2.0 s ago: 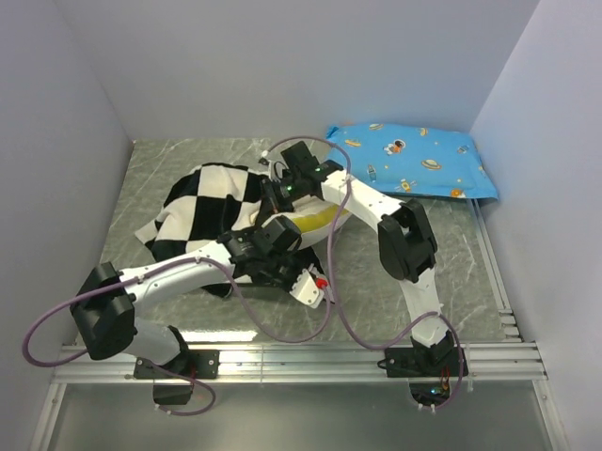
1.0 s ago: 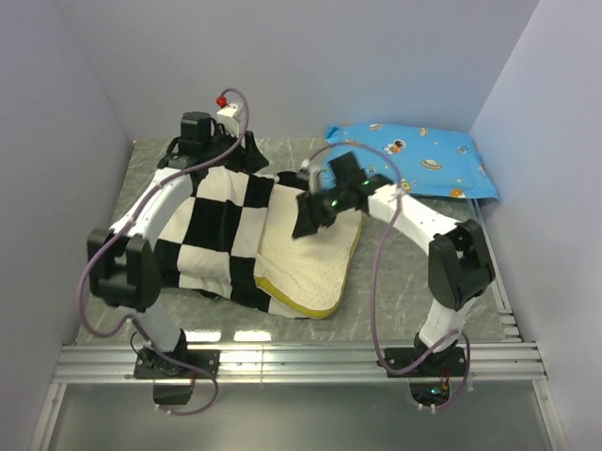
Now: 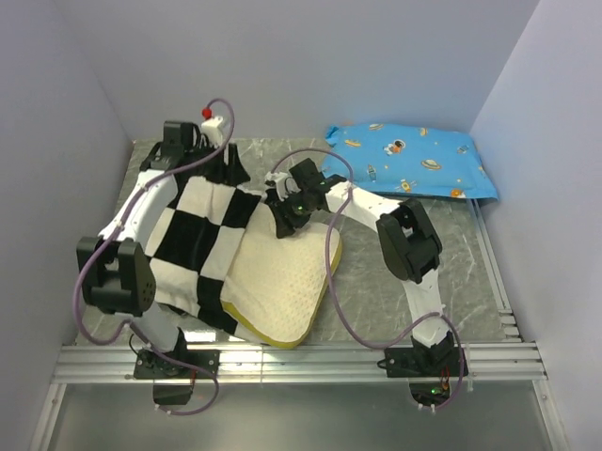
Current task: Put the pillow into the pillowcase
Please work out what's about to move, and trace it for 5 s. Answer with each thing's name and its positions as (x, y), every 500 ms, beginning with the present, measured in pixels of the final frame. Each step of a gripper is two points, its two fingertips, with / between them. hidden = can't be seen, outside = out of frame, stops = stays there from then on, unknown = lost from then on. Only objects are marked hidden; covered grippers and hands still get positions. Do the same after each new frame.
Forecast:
cream pillow with yellow edge: (256, 265) (256, 265) (257, 265) (258, 265) (254, 264) (237, 258) (236, 245) (235, 240) (238, 234) (250, 227) (285, 245)
black and white checkered pillowcase: (205, 249) (203, 247) (200, 245) (198, 244) (199, 242) (203, 228) (214, 203) (219, 193) (217, 192) (217, 195) (237, 227)
robot's left gripper: (235, 175)/(250, 179) (253, 206)/(270, 221) (270, 228)/(285, 247) (264, 221)/(281, 243) (269, 232)/(269, 232) (249, 226)/(249, 226) (252, 221)/(252, 221) (255, 186)/(270, 193) (219, 210)/(230, 219) (248, 217)/(248, 217) (284, 229)/(284, 229)
robot's right gripper: (278, 237)/(286, 230) (296, 183)/(311, 177) (274, 202)/(291, 194) (287, 208)/(291, 205) (305, 216)/(305, 216) (337, 239)/(337, 239) (336, 238)/(337, 237) (337, 230)/(352, 228) (293, 261)/(306, 261) (323, 213)/(323, 213) (339, 222)/(357, 227)

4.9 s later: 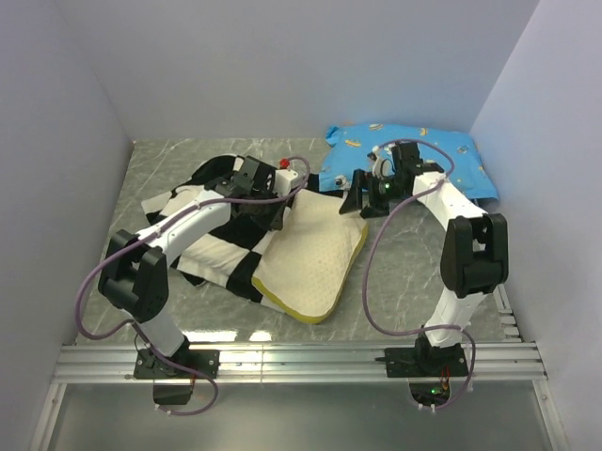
cream pillow with yellow edge: (285, 244) (285, 252) (299, 255) (308, 259) (306, 263) (303, 269) (276, 279) (274, 279) (274, 279) (273, 265) (270, 241)
black and white checkered pillowcase: (236, 227) (240, 224) (242, 240) (242, 251) (239, 253) (233, 255) (212, 261) (212, 259) (212, 259) (215, 243) (222, 214)
robot's left gripper: (283, 228)/(283, 228) (316, 236)/(316, 236) (275, 205)/(289, 215) (144, 214)/(166, 212) (158, 222)/(158, 222) (99, 204)/(132, 202) (249, 204)/(273, 219) (275, 204)/(298, 213) (292, 215)/(292, 215) (335, 199)/(335, 199) (293, 189)/(311, 187)
robot's right gripper: (339, 213)/(357, 218) (334, 245)/(334, 245) (354, 236)/(354, 236) (357, 228)/(368, 227) (361, 239)/(376, 238) (355, 245)/(368, 246) (331, 256)/(340, 257) (329, 256)/(329, 256) (328, 255)/(328, 255) (324, 235)/(325, 235) (321, 213)/(334, 217)

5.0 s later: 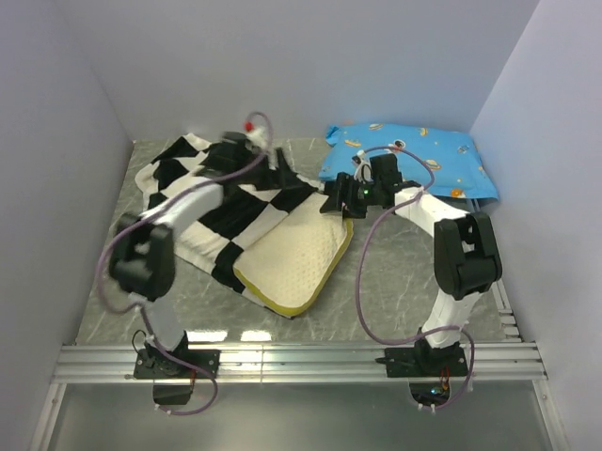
cream pillow with yellow edge: (270, 240) (268, 241) (259, 227) (254, 216) (252, 211) (258, 213) (249, 233) (245, 242) (245, 243) (239, 241) (238, 238)
black and white checkered pillowcase: (222, 212) (225, 210) (211, 202) (205, 196) (205, 192) (208, 200) (189, 239) (184, 249) (184, 249) (187, 240) (187, 240)
robot's left gripper: (283, 185)/(301, 183) (211, 244)/(228, 255) (219, 255)/(234, 265) (215, 226)/(237, 238) (207, 259)/(225, 273) (253, 264)/(253, 264) (263, 275)/(268, 288) (234, 213)/(253, 219) (255, 214)/(255, 214) (265, 211)/(280, 214) (281, 216)/(307, 234)
robot's right gripper: (320, 211)/(335, 216) (334, 246)/(355, 252) (309, 225)/(318, 228) (324, 217)/(341, 227) (296, 243)/(302, 247) (294, 233)/(294, 233) (287, 239)/(287, 239) (285, 250)/(285, 250) (284, 256)/(284, 256) (278, 255)/(280, 256) (322, 220)/(333, 227)

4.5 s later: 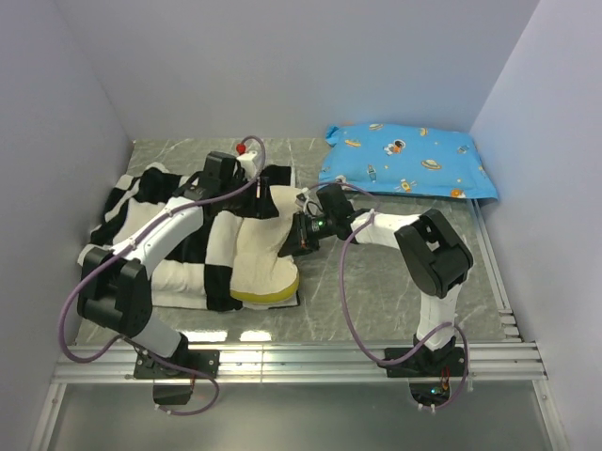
cream pillow with yellow edge: (239, 241) (238, 238) (236, 234) (236, 232) (233, 231) (239, 232) (250, 247) (259, 257) (258, 251) (266, 244) (273, 246)
black and white checkered pillowcase: (187, 240) (187, 240) (186, 240) (187, 244) (186, 243) (201, 242) (204, 245) (202, 245) (208, 247) stops
robot's left gripper: (265, 211)/(280, 214) (281, 216)/(308, 234) (292, 234)/(292, 234) (281, 216)/(281, 216) (272, 214)/(272, 214) (260, 221)/(260, 221) (277, 240)/(289, 252) (280, 198)/(299, 212) (299, 229)/(299, 229) (278, 194)/(292, 204) (199, 202)/(222, 212)
robot's right gripper: (278, 255)/(280, 256) (322, 220)/(333, 227) (327, 233)/(341, 241) (277, 218)/(291, 225) (274, 222)/(274, 222) (326, 226)/(326, 226) (330, 246)/(330, 246) (328, 253)/(328, 253) (331, 258)/(331, 258) (336, 239)/(336, 239) (357, 218)/(376, 222)

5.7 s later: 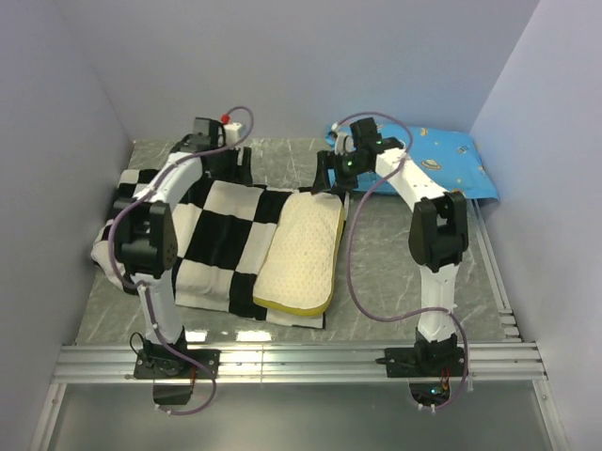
black and white checkered pillowcase: (208, 246) (205, 243) (211, 239) (217, 235) (224, 235) (233, 235) (226, 235) (226, 234) (233, 236) stops
robot's left gripper: (233, 179)/(253, 182) (271, 200)/(271, 200) (314, 212)/(316, 212) (264, 169)/(281, 176) (279, 199)/(279, 199) (310, 211)/(317, 213) (250, 163)/(266, 168) (272, 189)/(272, 189) (292, 201)/(301, 204) (254, 170)/(266, 175) (300, 192)/(304, 195)
robot's right gripper: (312, 194)/(330, 194) (313, 222)/(313, 222) (317, 227)/(317, 227) (319, 226)/(319, 226) (318, 226)/(318, 226) (318, 227)/(318, 227) (317, 225)/(317, 225) (316, 223)/(316, 223) (317, 224)/(317, 224) (316, 221)/(316, 221) (314, 216)/(314, 216)

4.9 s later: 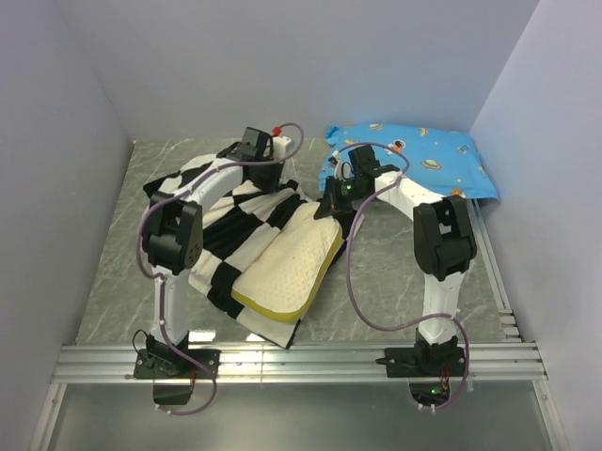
cream pillow with yellow edge: (266, 249) (266, 246) (267, 259) (275, 246) (268, 250) (269, 250) (272, 249) (281, 243) (286, 234) (281, 224) (277, 234)
black and white checkered pillowcase: (235, 236) (230, 231) (250, 228) (268, 219) (262, 218) (262, 218) (261, 218) (262, 218) (262, 220) (251, 208) (247, 207)
robot's left gripper: (280, 191)/(281, 192) (210, 179)/(224, 178) (198, 231)/(210, 228) (211, 203)/(223, 197) (156, 229)/(172, 227) (163, 238)/(179, 240) (182, 238)/(197, 248) (206, 233)/(209, 238) (230, 245)/(230, 245) (210, 248)/(215, 257) (221, 251)/(229, 263)
robot's right gripper: (315, 218)/(315, 218) (317, 218)/(317, 218) (318, 258)/(329, 256) (302, 248)/(317, 230) (349, 223)/(372, 205) (243, 256)/(261, 230) (250, 275)/(250, 275) (260, 268)/(260, 268) (258, 249)/(258, 249) (266, 235)/(266, 235) (264, 265)/(280, 253)

